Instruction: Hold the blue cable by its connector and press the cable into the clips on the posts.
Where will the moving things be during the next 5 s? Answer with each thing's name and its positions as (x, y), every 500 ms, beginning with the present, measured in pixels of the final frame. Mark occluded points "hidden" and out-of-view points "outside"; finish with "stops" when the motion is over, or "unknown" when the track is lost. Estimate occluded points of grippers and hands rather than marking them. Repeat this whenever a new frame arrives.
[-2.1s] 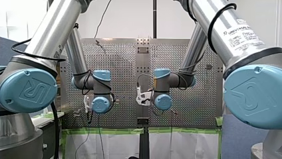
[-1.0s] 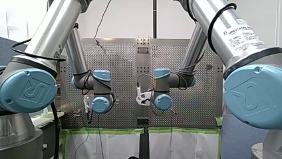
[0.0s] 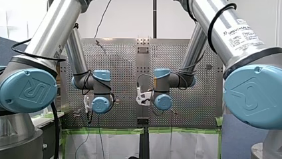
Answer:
blue cable: (100, 128) (100, 128) (100, 128) (100, 129) (100, 130) (100, 131) (101, 130) (103, 129) (105, 125) (107, 118) (109, 111)
robot's left gripper: (111, 97) (111, 97) (111, 97) (111, 97) (111, 104) (111, 104) (111, 104) (113, 103) (112, 95) (115, 81) (112, 65)
robot's right gripper: (150, 94) (150, 94) (150, 94) (150, 94) (149, 102) (149, 108) (149, 108) (150, 106) (146, 87) (142, 67) (140, 57)

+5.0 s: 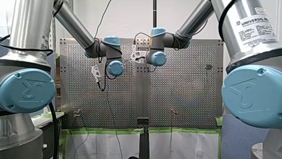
blue cable: (109, 111) (104, 107) (95, 104) (94, 100) (97, 99) (96, 100) stops
robot's left gripper: (112, 65) (104, 58) (97, 49) (93, 46) (92, 42) (89, 42) (91, 45) (89, 46) stops
robot's right gripper: (140, 57) (138, 59) (133, 52) (129, 43) (127, 41) (126, 43) (127, 41) (127, 41) (125, 39) (127, 40) (129, 40)

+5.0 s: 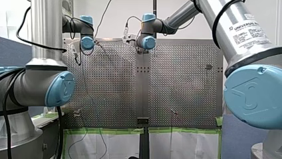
blue cable: (94, 100) (96, 100) (97, 100) (97, 100) (97, 100) (98, 100) (100, 100) stops
robot's left gripper: (89, 44) (89, 46) (88, 45) (89, 44) (89, 45) (88, 48) (90, 51) (90, 49) (92, 43) (93, 41) (94, 41)
robot's right gripper: (129, 40) (133, 39) (132, 44) (133, 43) (134, 44) (134, 45) stops

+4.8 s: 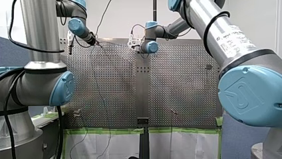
robot's left gripper: (94, 41) (94, 41) (95, 41) (100, 40) (105, 40) (108, 40) (109, 43) (108, 41) (108, 44) (108, 42) (109, 42)

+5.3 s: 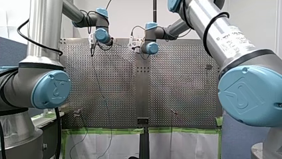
blue cable: (103, 99) (102, 100) (101, 102) (100, 103) (100, 100) (101, 96) (105, 94) (108, 94) (110, 94) (114, 95) (117, 96)
robot's left gripper: (110, 42) (111, 48) (114, 60) (118, 73) (121, 79) (124, 88) (128, 97) (132, 106) (133, 116) (140, 121) (149, 128)
robot's right gripper: (134, 48) (135, 52) (138, 59) (140, 66) (144, 81) (150, 101) (158, 119) (165, 139) (168, 136) (175, 127) (183, 124)

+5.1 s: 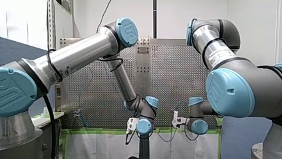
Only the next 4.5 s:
robot's left gripper: (151, 126) (154, 126) (157, 120) (161, 122) (162, 117) (164, 115) (165, 114) (166, 117) (166, 115) (166, 114)
robot's right gripper: (183, 123) (184, 115) (187, 115) (188, 116) (190, 113) (193, 110) (195, 110) (197, 112) (199, 110) (199, 109)

